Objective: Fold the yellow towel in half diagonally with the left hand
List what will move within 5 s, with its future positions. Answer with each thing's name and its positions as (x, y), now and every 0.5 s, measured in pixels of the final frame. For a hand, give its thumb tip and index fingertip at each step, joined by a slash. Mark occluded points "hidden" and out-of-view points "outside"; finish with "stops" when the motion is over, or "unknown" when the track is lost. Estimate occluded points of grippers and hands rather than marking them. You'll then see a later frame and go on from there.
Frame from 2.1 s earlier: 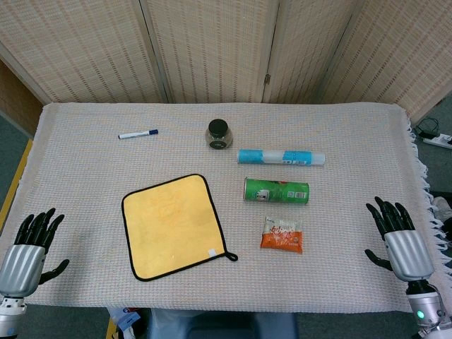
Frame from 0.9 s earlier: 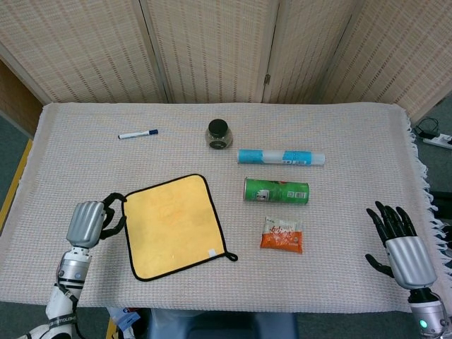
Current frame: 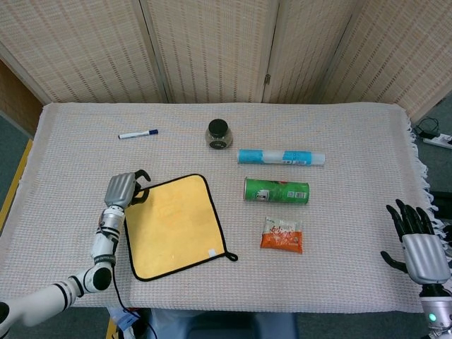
yellow towel with dark backing: (174, 227) (174, 227) (174, 227) (174, 227) (174, 227) (175, 230) (177, 238) (177, 242) stops
left robot hand: (148, 189)/(150, 180) (149, 186)/(150, 180) (152, 189)/(154, 182) (155, 191)/(156, 186) (156, 191)/(156, 189) (163, 205)/(164, 202) (168, 231)/(169, 228) (171, 248)/(172, 244) (173, 258)/(175, 254) (175, 265)/(177, 262) (175, 269)/(178, 264)
right robot hand: (381, 252)/(387, 206) (386, 252)/(393, 206) (386, 254)/(392, 207) (386, 254)/(393, 207) (386, 255)/(393, 208) (382, 258)/(388, 211) (381, 264)/(387, 217) (379, 266)/(384, 219) (378, 267)/(383, 220) stops

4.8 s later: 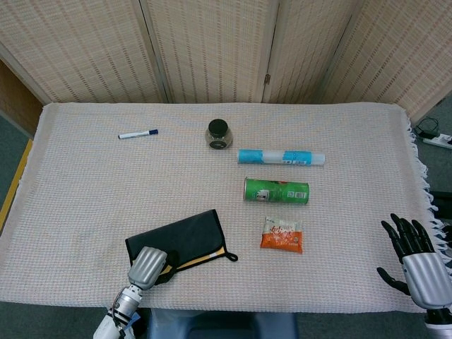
left robot hand: (175, 268)/(177, 264) (176, 270)/(178, 264) (164, 270)/(172, 252) (145, 270)/(157, 245) (149, 267)/(168, 241) (174, 266)/(189, 242) (189, 266)/(203, 245) (194, 266)/(208, 247) (196, 271)/(211, 255) (196, 272)/(212, 254) (142, 248)/(148, 219)
right robot hand: (377, 268)/(381, 221) (377, 268)/(381, 222) (375, 270)/(379, 222) (373, 270)/(376, 223) (373, 269)/(376, 223) (378, 269)/(381, 222) (381, 270)/(387, 222) (385, 271)/(392, 224) (387, 273)/(395, 225) (387, 274)/(395, 227) (374, 270)/(376, 223)

